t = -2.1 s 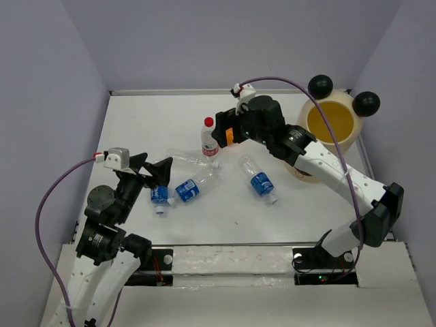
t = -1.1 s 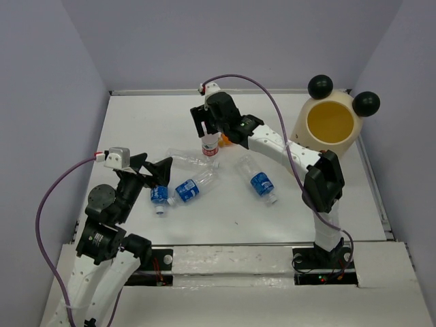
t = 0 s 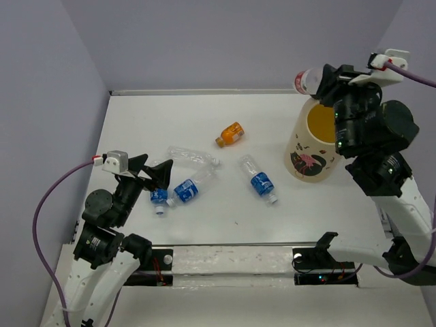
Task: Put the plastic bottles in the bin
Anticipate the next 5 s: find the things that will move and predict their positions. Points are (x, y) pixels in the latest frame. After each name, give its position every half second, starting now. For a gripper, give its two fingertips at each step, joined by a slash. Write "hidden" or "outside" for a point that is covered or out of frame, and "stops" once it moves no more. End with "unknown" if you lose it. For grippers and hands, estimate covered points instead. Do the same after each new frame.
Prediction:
red-capped clear bottle: (314, 82) (330, 95) hidden hidden (328, 122) (324, 122) (326, 125) (327, 125) hidden hidden hidden
blue-label water bottle: (258, 178) (258, 178) (258, 178) (258, 178) (258, 178) (258, 178) (258, 177) (264, 161) (299, 110) (322, 101) (332, 106)
unlabelled clear bottle: (192, 157) (195, 152) (196, 148) stops
robot's right gripper: (323, 62)/(336, 63) (334, 87)/(348, 89) (329, 101)/(340, 103) (310, 95)/(340, 98) (247, 132)/(270, 122) (237, 171)/(256, 160) (237, 173)/(254, 162) (236, 160)/(248, 152) (304, 84)/(328, 79) (306, 85)/(331, 83) (323, 91)/(345, 94)

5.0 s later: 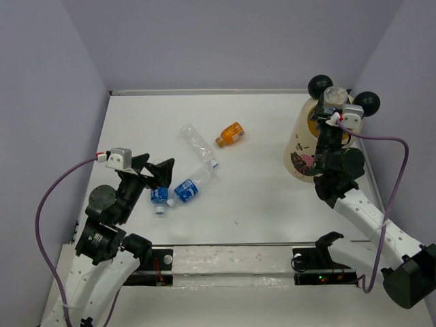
blue-label water bottle: (332, 106) hidden (322, 133) (325, 132) (325, 132) (325, 132) (325, 132) (325, 132) hidden hidden hidden
unlabelled clear bottle: (198, 145) (198, 146) (198, 146) (198, 146) (199, 146) (199, 145) (200, 145) (210, 104) (312, 98) (353, 98) (338, 109)
robot's right gripper: (323, 91)/(345, 94) (318, 97)/(347, 104) (297, 76)/(324, 74) (219, 129)/(236, 120) (190, 139)/(205, 127) (183, 144)/(194, 133) (182, 141)/(191, 133) (194, 96)/(207, 85) (319, 78)/(344, 80) (345, 85)/(366, 91) (333, 90)/(356, 97)

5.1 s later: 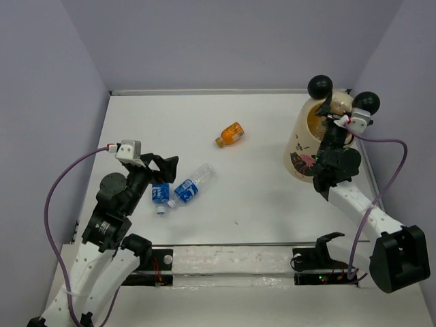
unlabelled clear bottle: (334, 111) hidden (327, 131) (327, 131) (327, 131) (327, 131) (327, 131) hidden hidden hidden hidden
blue-label water bottle: (193, 185) (193, 185) (193, 185) (193, 185) (192, 186) (193, 188) (230, 151) (301, 114) (336, 109) (344, 114) hidden
robot's right gripper: (332, 90)/(359, 98) (317, 77)/(343, 79) (218, 149)/(238, 150) (207, 168)/(225, 177) (197, 167)/(213, 176) (196, 166)/(207, 173) (219, 141)/(233, 145) (326, 85)/(353, 92) (344, 89)/(369, 96) (343, 94)/(366, 103) (328, 97)/(359, 104)

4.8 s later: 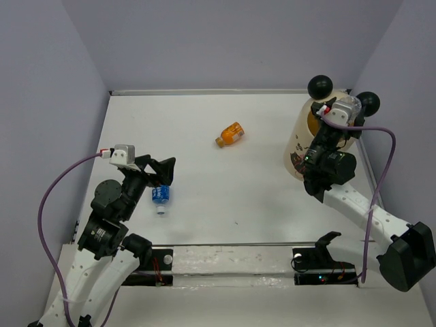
blue-label water bottle: (343, 114) hidden hidden (324, 132) (324, 132) (324, 132) (324, 132) (324, 132) hidden hidden hidden
blue-label water bottle: (160, 186) (160, 186) (160, 186) (160, 186) (161, 186) (163, 186) (200, 169) (317, 101) (342, 97) (334, 107) hidden
robot's left gripper: (150, 155)/(174, 157) (150, 155)/(173, 157) (145, 154)/(169, 153) (131, 155)/(155, 149) (134, 156)/(158, 151) (136, 156)/(160, 152) stops
robot's right gripper: (337, 95)/(365, 104) (326, 89)/(356, 95) (243, 102)/(266, 99) (170, 158)/(189, 157) (155, 167)/(173, 169) (152, 168)/(166, 170) (170, 160)/(182, 160) (317, 72)/(338, 76) (338, 77)/(360, 83) (334, 89)/(354, 95) (328, 84)/(358, 94)

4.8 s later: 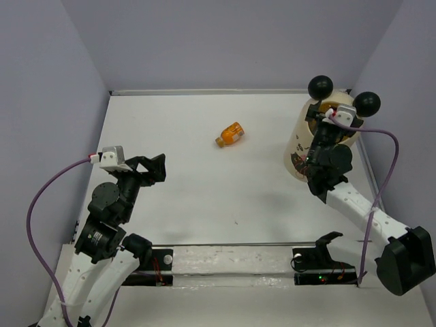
small orange bottle: (230, 135) (230, 135) (230, 135) (230, 135) (230, 136) (236, 117) (287, 107) (340, 103) (340, 109) hidden hidden
robot's left gripper: (139, 156)/(163, 154) (140, 156)/(164, 154) (141, 156)/(165, 154) (145, 158)/(168, 158) stops
robot's right gripper: (323, 97)/(351, 105) (300, 71)/(328, 75) (216, 123)/(240, 125) (230, 119)/(249, 130) (225, 129)/(239, 137) (223, 124)/(238, 126) (321, 87)/(346, 91) (329, 106)/(352, 109) (328, 115)/(349, 118) (329, 115)/(357, 121) (331, 110)/(338, 111)

